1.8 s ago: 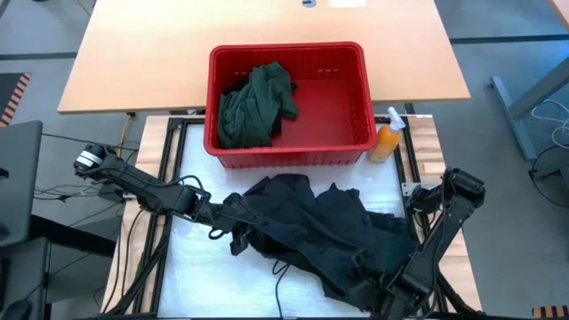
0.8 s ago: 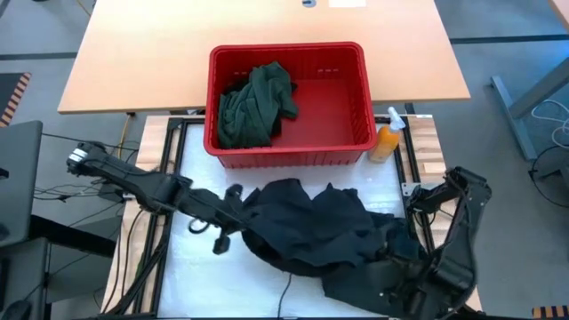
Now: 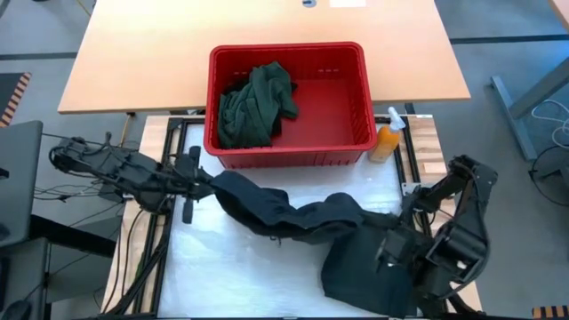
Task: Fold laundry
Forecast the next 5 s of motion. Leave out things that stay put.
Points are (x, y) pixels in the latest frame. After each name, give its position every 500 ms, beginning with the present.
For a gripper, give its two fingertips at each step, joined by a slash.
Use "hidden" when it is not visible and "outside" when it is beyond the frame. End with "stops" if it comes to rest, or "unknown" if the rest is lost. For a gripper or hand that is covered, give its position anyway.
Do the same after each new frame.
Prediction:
dark navy drawstring shorts: (292, 212) (299, 220) (287, 225) (276, 231) (269, 233) (269, 234) (270, 234) (272, 237) (275, 240) stops
left gripper: (222, 186)/(222, 188) (257, 208)/(256, 211) (252, 222)/(251, 224) (246, 233)/(246, 235) (245, 233)/(245, 236) (251, 240)/(251, 242) (255, 243)/(254, 245) (258, 247)/(258, 250) (262, 252)/(261, 255) stops
right gripper: (365, 220)/(366, 218) (337, 210)/(339, 207) (311, 226)/(311, 223) (286, 239)/(285, 236) (269, 240)/(267, 234) (265, 244)/(261, 234) (265, 243)/(262, 233) (266, 244)/(263, 236) (267, 245)/(264, 239) (268, 248)/(266, 244) (269, 252)/(267, 249)

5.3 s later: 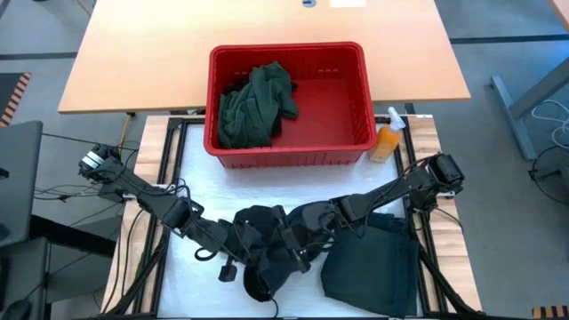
dark navy drawstring shorts: (277, 244) (276, 241) (284, 218) (291, 196) (297, 179) (292, 185) (294, 187) (293, 187) (277, 187) (276, 199) (279, 227)
left gripper: (265, 248)/(261, 258) (257, 229)/(254, 244) (250, 221)/(249, 235) (244, 213)/(243, 226) (243, 205)/(245, 219) (263, 199)/(269, 215) (259, 186)/(268, 202) (262, 186)/(269, 202) (254, 190)/(255, 195) (257, 196)/(257, 199) (262, 222)/(261, 225)
right gripper: (269, 252)/(267, 249) (265, 245)/(263, 243) (279, 213)/(278, 211) (293, 181)/(292, 179) (304, 156)/(304, 153) (303, 159)/(303, 156) (304, 164)/(304, 161) (305, 164)/(305, 162) (308, 164)/(309, 161) (308, 176)/(309, 173) (310, 212)/(310, 209)

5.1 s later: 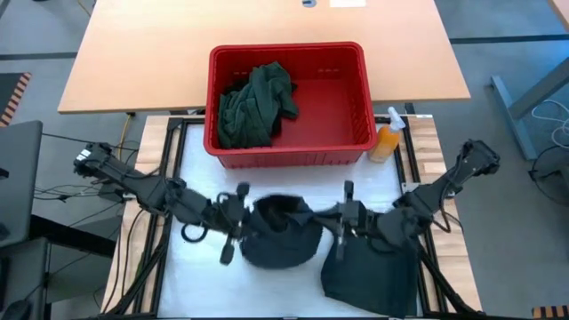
dark navy drawstring shorts: (279, 232) (276, 235) (274, 238) (270, 235) (266, 231) (265, 225) (267, 220) (267, 218) (267, 218) (265, 213) (262, 210)
left gripper: (263, 228)/(262, 230) (261, 239)/(260, 242) (259, 251)/(258, 254) (252, 245)/(251, 248) (244, 235)/(243, 238) (239, 224)/(236, 232) (236, 214)/(230, 229) (240, 215)/(235, 230) (255, 226)/(249, 237) (258, 221)/(252, 233) (249, 202)/(244, 215)
right gripper: (310, 219)/(310, 216) (307, 236)/(306, 233) (303, 253)/(302, 250) (295, 240)/(294, 237) (285, 220)/(285, 217) (287, 214)/(285, 209) (293, 213)/(291, 205) (297, 212)/(295, 201) (299, 207)/(296, 196) (293, 212)/(290, 201) (278, 220)/(275, 211)

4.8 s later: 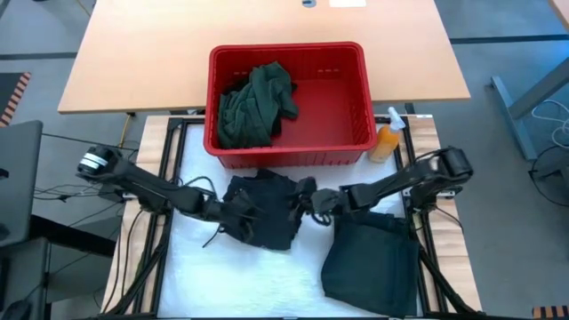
dark navy drawstring shorts: (263, 210) (261, 210) (269, 228) (269, 231) (270, 230) (270, 229) (275, 233) (277, 232) (282, 230) (287, 227) (284, 226)
left gripper: (259, 216)/(252, 229) (236, 181)/(232, 195) (236, 212)/(228, 226) (241, 210)/(233, 226) (244, 210)/(238, 221) (250, 212)/(247, 218) (248, 210)/(241, 220) (246, 212)/(239, 224) (255, 217)/(250, 226) (260, 220)/(257, 225) (259, 219)/(257, 223)
right gripper: (288, 216)/(285, 205) (263, 225)/(260, 220) (279, 235)/(275, 230) (299, 225)/(294, 214) (308, 232)/(305, 221) (308, 228)/(306, 222) (310, 230)/(308, 220) (303, 234)/(300, 224) (302, 231)/(300, 225) (303, 226)/(301, 222) (298, 224)/(297, 220)

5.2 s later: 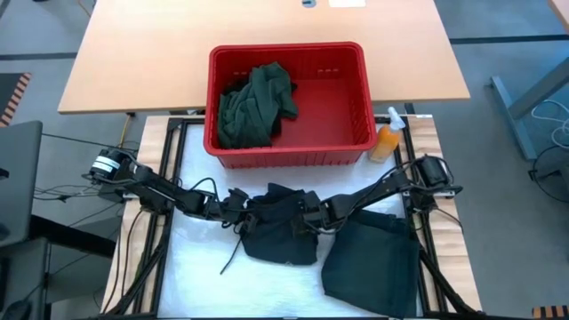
dark navy drawstring shorts: (281, 226) (293, 230) (306, 234) (336, 227) (372, 253) (373, 263) stops
left gripper: (259, 219)/(257, 222) (277, 222)/(275, 226) (294, 226)/(293, 229) (324, 222)/(323, 226) (362, 242)/(360, 245) (359, 245)/(357, 249) (356, 242)/(354, 245) (354, 240)/(351, 244) (356, 235)/(347, 244) (348, 225)/(337, 241) (337, 207)/(328, 226)
right gripper: (294, 224)/(293, 220) (308, 228)/(307, 224) (321, 231)/(320, 228) (357, 224)/(358, 220) (397, 236)/(398, 233) (401, 246)/(402, 242) (405, 244)/(406, 239) (404, 242)/(405, 233) (382, 257)/(385, 246) (371, 266)/(373, 253) (365, 271)/(368, 260)

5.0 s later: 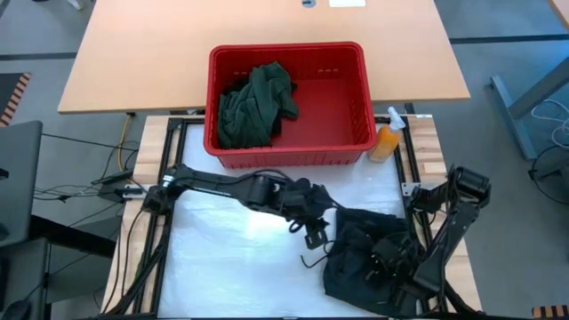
dark green garment: (254, 107) (254, 107) (254, 107) (254, 107) (254, 107) (254, 107) (254, 107) (254, 107) (255, 105) (269, 104) (286, 103)
left gripper: (337, 207)/(328, 226) (318, 207)/(313, 223) (268, 180)/(266, 204) (260, 198)/(263, 211) (261, 209)/(262, 222) (250, 209)/(251, 222) (261, 154)/(262, 165) (263, 133)/(265, 144) (259, 132)/(261, 143) (256, 136)/(257, 149) (254, 144)/(252, 157)
right gripper: (365, 271)/(368, 260) (365, 273)/(368, 261) (368, 242)/(373, 228) (352, 192)/(356, 184) (315, 155)/(318, 147) (284, 126)/(286, 116) (277, 108)/(276, 94) (274, 97)/(273, 87) (275, 87)/(275, 82) (294, 73)/(295, 69) (319, 60)/(320, 57)

